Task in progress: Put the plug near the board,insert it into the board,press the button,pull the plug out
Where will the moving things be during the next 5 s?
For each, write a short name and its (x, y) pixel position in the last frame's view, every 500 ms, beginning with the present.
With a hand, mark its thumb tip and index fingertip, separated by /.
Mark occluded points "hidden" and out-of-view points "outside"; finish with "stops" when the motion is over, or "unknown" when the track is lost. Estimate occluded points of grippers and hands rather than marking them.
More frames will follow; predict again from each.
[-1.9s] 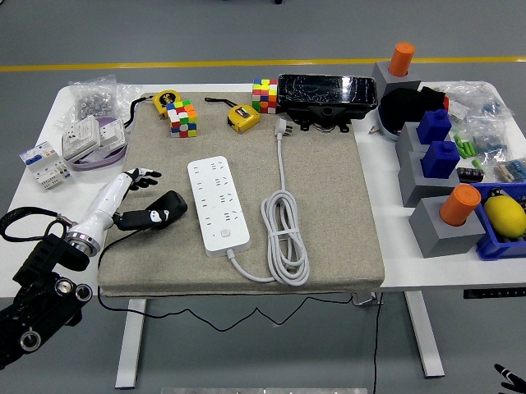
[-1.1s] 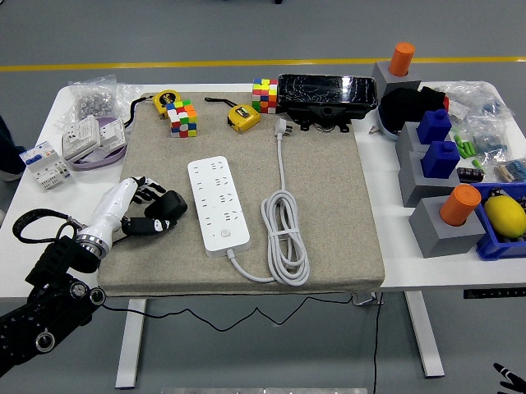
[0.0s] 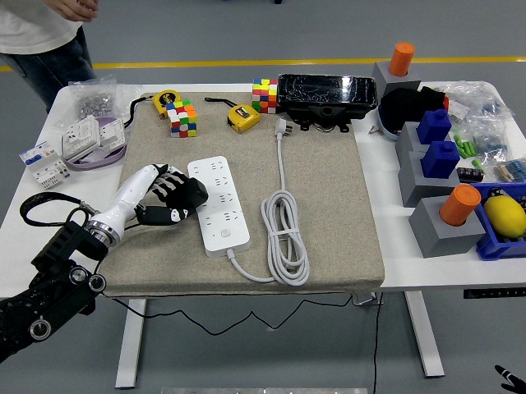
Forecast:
black power adapter plug: (187, 196) (187, 199) (185, 202) (185, 205) (185, 207) (185, 207) (186, 203) (189, 202) (192, 202) stops
left robot hand: (192, 212)/(188, 180) (192, 214)/(189, 182) (191, 217)/(187, 182) (194, 218)/(190, 179) (202, 203)/(190, 157) (205, 230)/(191, 190) (211, 230)/(196, 191) (220, 225)/(208, 188) (230, 221)/(219, 186) (237, 220)/(227, 185) (243, 221)/(234, 186)
human hand (person's right) on the left: (93, 5)/(97, 14) (212, 111)/(215, 135) (216, 134)/(222, 159) stops

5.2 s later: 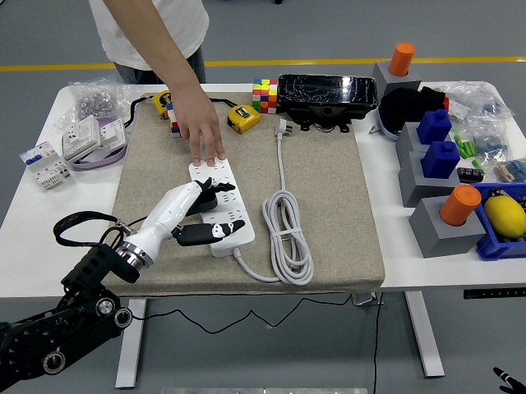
left robot hand: (245, 222)/(236, 187) (256, 214)/(248, 179) (250, 261)/(245, 227) (240, 271)/(236, 230) (237, 271)/(234, 232) (241, 264)/(237, 229) (247, 250)/(243, 227) (246, 251)/(242, 229) (241, 256)/(238, 233) (239, 257)/(235, 233) (238, 260)/(235, 233)
human hand (person's right) on the left: (215, 133)/(224, 159) (217, 129)/(222, 156) (40, 39)/(23, 53) outside outside (37, 21)/(32, 29) (43, 27)/(37, 39) (36, 38)/(29, 53) (34, 39)/(28, 54) (35, 43)/(30, 57) (36, 44)/(31, 58)
human hand (person's left, with watch) on the right: outside outside (234, 10)/(242, 17) (132, 41)/(141, 51) (129, 53)/(140, 65) (181, 134)/(199, 155) (187, 144)/(201, 167) stops

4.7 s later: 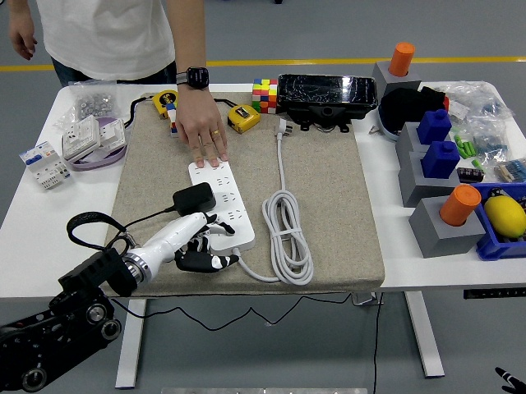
black power adapter plug: (194, 199) (194, 199) (194, 199) (194, 199) (194, 199) (194, 199) (195, 197) (186, 191) (170, 196) (168, 209) (166, 210)
left robot hand: (238, 258)/(234, 233) (238, 261)/(235, 232) (244, 246)/(240, 216) (243, 226)/(237, 195) (221, 196)/(211, 166) (214, 213)/(202, 172) (210, 208)/(201, 180) (202, 201)/(191, 174) (187, 204)/(174, 178) (183, 216)/(172, 182) (175, 194)/(157, 152)

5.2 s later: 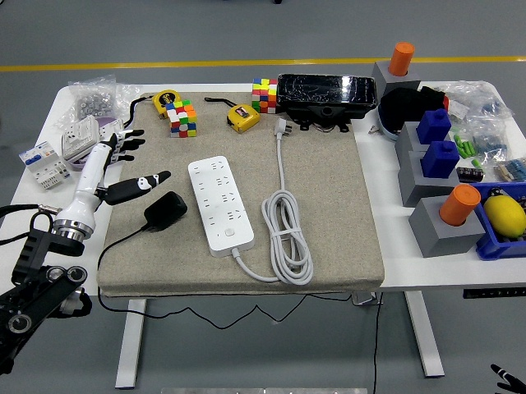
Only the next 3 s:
left robot hand: (170, 173)/(144, 132) (147, 153)/(127, 129) (149, 155)/(130, 134) (153, 160)/(137, 141) (157, 162)/(141, 145) stops

